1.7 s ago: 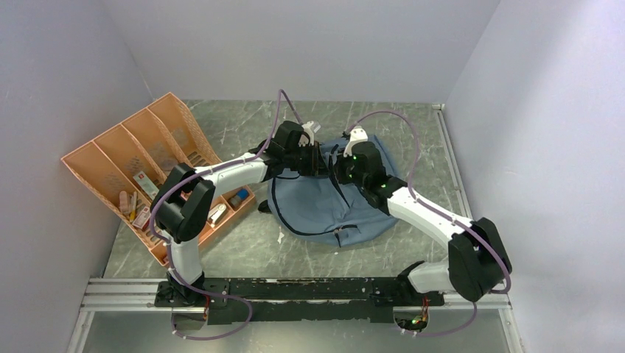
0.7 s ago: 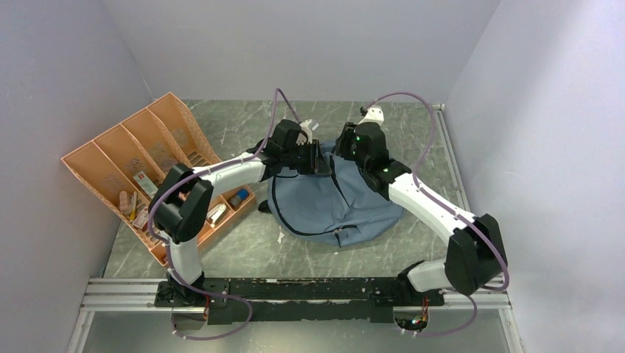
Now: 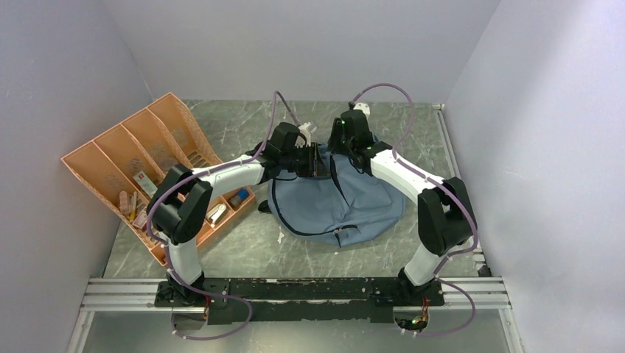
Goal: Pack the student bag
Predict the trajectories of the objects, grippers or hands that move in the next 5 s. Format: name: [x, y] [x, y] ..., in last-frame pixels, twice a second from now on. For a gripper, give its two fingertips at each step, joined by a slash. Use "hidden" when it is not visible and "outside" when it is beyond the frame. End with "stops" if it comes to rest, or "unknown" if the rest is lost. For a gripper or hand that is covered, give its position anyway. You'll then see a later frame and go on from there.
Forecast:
robot's left gripper: [326, 174]/[330, 174] [327, 174]/[329, 174] [326, 173]/[329, 173] [320, 173]/[323, 173] [317, 158]/[321, 157] [317, 151]/[328, 145] [308, 139]/[320, 147] [318, 149]/[320, 164] [325, 153]/[325, 166] [331, 158]/[331, 165] [330, 160]/[330, 160]
robot's right gripper: [330, 141]/[342, 143] [328, 148]/[337, 149] [330, 148]/[331, 148] [331, 142]/[332, 142] [334, 150]/[334, 150] [336, 151]/[336, 151] [333, 152]/[333, 152] [330, 154]/[330, 154] [329, 155]/[330, 155] [329, 155]/[330, 155] [333, 158]/[333, 158]

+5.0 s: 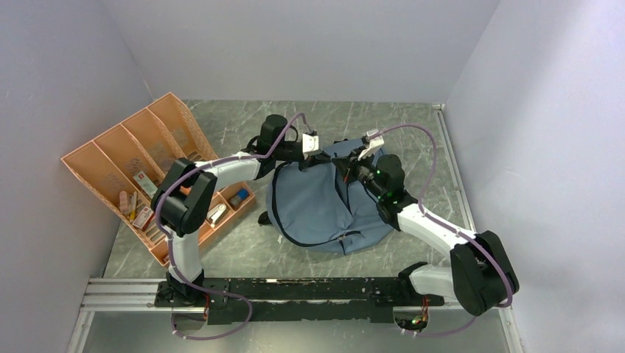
robot's left gripper: [330, 160]/[330, 160] [329, 161]/[329, 161] [330, 163]/[330, 164] [318, 149]/[320, 165] [327, 151]/[328, 170] [331, 152]/[332, 171] [336, 164]/[336, 169] [335, 167]/[335, 167] stops
robot's right gripper: [333, 159]/[334, 159] [335, 164]/[336, 164] [338, 170]/[339, 170] [329, 158]/[330, 158] [331, 158]/[331, 158] [337, 155]/[337, 155] [337, 158]/[337, 158] [333, 150]/[333, 150] [333, 149]/[333, 149] [339, 166]/[339, 166] [341, 174]/[342, 174]

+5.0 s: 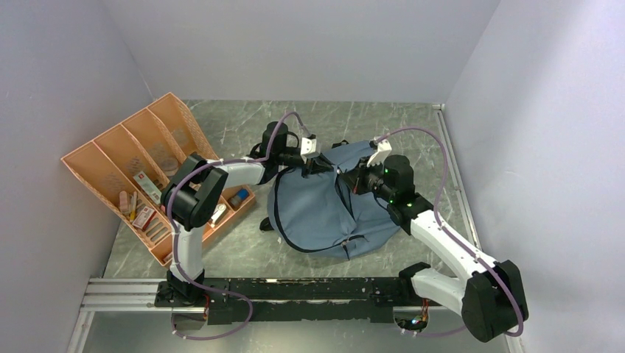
robot's left gripper: [334, 168]/[334, 169] [332, 166]/[332, 172] [318, 150]/[322, 171] [317, 158]/[329, 166] [331, 180]/[344, 180] [334, 175]/[346, 174] [331, 167]/[345, 167] [341, 168]/[346, 169] [339, 172]/[339, 172] [335, 172]/[342, 173] [319, 149]/[327, 149]
robot's right gripper: [341, 176]/[342, 176] [340, 177]/[341, 177] [337, 159]/[338, 159] [336, 153]/[337, 153] [341, 149]/[341, 149] [341, 149]/[342, 149] [341, 150]/[342, 150] [341, 151]/[342, 151] [341, 146]/[342, 146] [338, 140]/[339, 140] [342, 155]/[342, 155]

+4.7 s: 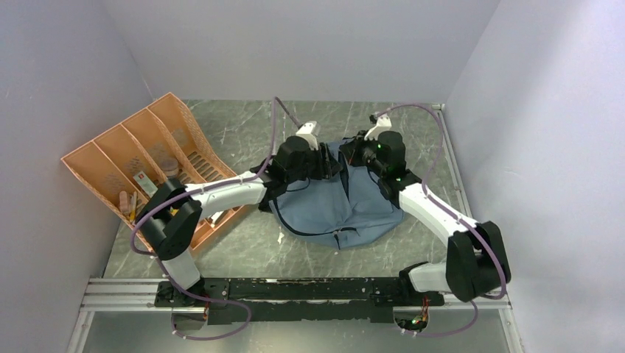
robot's left gripper: [331, 165]/[341, 166] [319, 137]/[330, 135] [322, 132]/[335, 139] [325, 142]/[325, 149] [333, 154]/[331, 161] [338, 155]/[335, 165] [342, 156]/[340, 162] [339, 160]/[339, 160] [336, 159]/[336, 159] [331, 154]/[331, 154] [322, 146]/[322, 146]
robot's right gripper: [342, 146]/[342, 146] [341, 163]/[341, 163] [343, 165]/[343, 165] [343, 165]/[344, 165] [344, 165]/[344, 165] [344, 165]/[344, 165] [344, 166]/[344, 166] [342, 165]/[342, 165] [343, 173]/[343, 173] [344, 194]/[344, 194] [349, 204]/[350, 204]

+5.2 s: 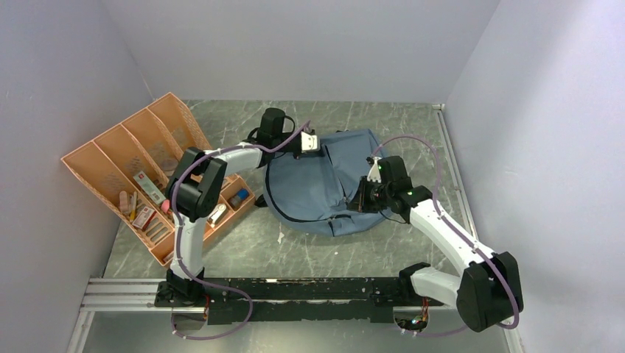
blue backpack: [330, 183] [330, 184] [330, 184] [330, 184] [330, 184] [330, 184] [330, 184] [347, 175] [364, 164] [367, 162] [362, 167]
robot's left gripper: [321, 146]/[321, 146] [309, 117]/[317, 137] [282, 106]/[303, 118] [234, 128]/[259, 131] [196, 155]/[225, 153] [204, 168]/[232, 164] [254, 183]/[279, 182] [295, 187]/[296, 187] [355, 125]/[355, 125] [339, 147]/[340, 147] [291, 154]/[314, 161]
robot's right gripper: [349, 208]/[349, 208] [355, 189]/[362, 190] [363, 172]/[386, 177] [363, 165]/[390, 170] [359, 155]/[387, 157] [361, 147]/[390, 150] [361, 153]/[389, 156] [363, 164]/[390, 167] [368, 163]/[395, 167] [369, 163]/[395, 169] [372, 158]/[400, 164]

